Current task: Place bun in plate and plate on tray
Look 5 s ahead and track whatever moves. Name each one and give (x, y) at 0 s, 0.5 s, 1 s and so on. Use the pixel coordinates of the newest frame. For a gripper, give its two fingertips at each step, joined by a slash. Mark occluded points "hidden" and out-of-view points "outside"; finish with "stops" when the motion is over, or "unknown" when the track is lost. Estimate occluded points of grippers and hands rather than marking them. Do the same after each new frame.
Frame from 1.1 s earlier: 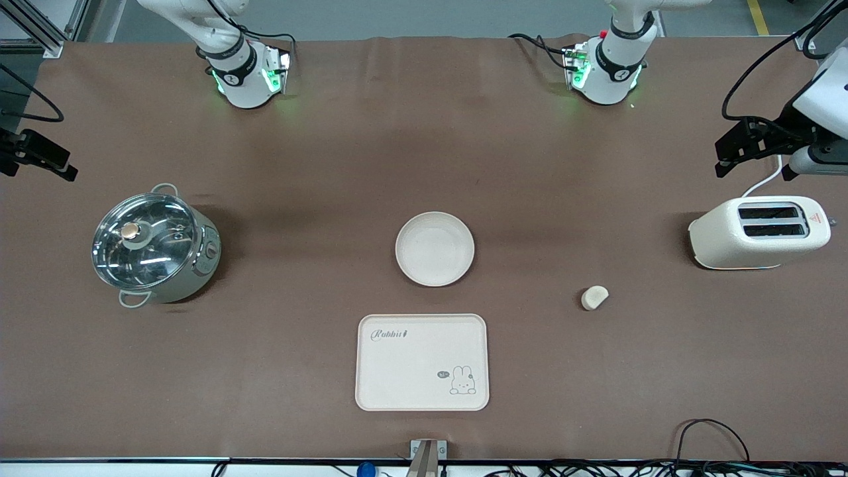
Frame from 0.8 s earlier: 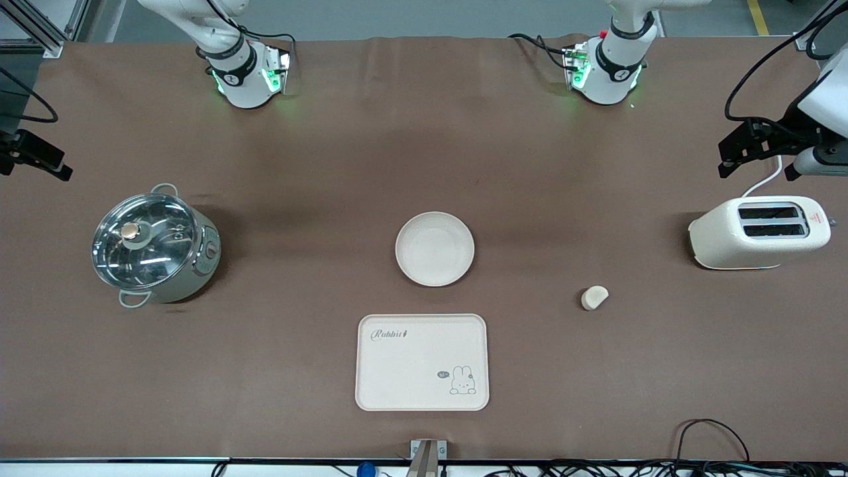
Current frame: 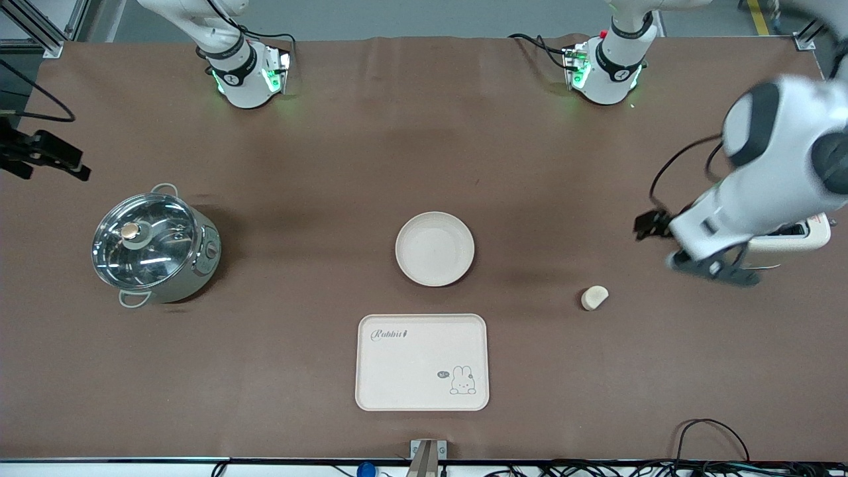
small white bun: (595, 297) (595, 297) hidden hidden hidden hidden hidden hidden hidden hidden (454, 277)
robot's left gripper: (639, 237)/(685, 248) (579, 289)/(614, 304) (571, 290)/(603, 307) (581, 294)/(603, 306) (579, 300)/(583, 302) (492, 275)/(495, 275) (452, 252)/(456, 251) (436, 257)/(462, 250) (437, 259)/(471, 251) (436, 258)/(470, 250) (505, 279)/(546, 276)
robot's right gripper: (36, 176)/(89, 177) (120, 218)/(164, 214) (214, 256)/(254, 256) (281, 252)/(316, 253) (333, 236)/(367, 237) (356, 233)/(387, 236) (377, 236)/(401, 239) (386, 244)/(404, 247) (393, 243)/(408, 245) (400, 244)/(403, 245) (402, 247)/(404, 247)

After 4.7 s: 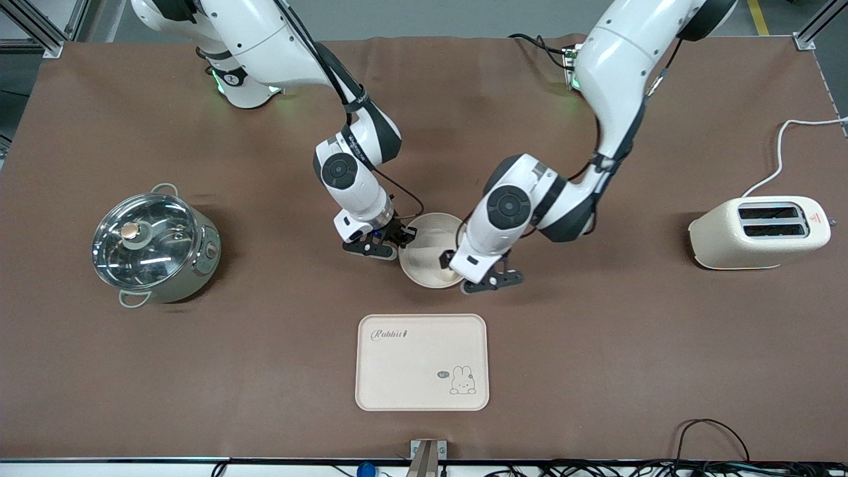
small white bun: (452, 270) (454, 282) (442, 334) (430, 378) (431, 385) stops
round cream plate: (437, 250) (439, 262) (426, 314) (415, 359) stops
robot's left gripper: (451, 266)/(486, 259) (543, 281)/(587, 280) (654, 248)/(707, 254) (724, 182)/(785, 186) (721, 188)/(781, 193) stops
robot's right gripper: (402, 245)/(403, 245) (403, 255)/(405, 255) (386, 303)/(388, 303) (378, 351)/(380, 351) (378, 354)/(380, 354) (381, 352)/(382, 352) (365, 352)/(388, 359) (345, 350)/(376, 361) (311, 314)/(344, 325) (193, 244)/(235, 255) (62, 187)/(113, 196)

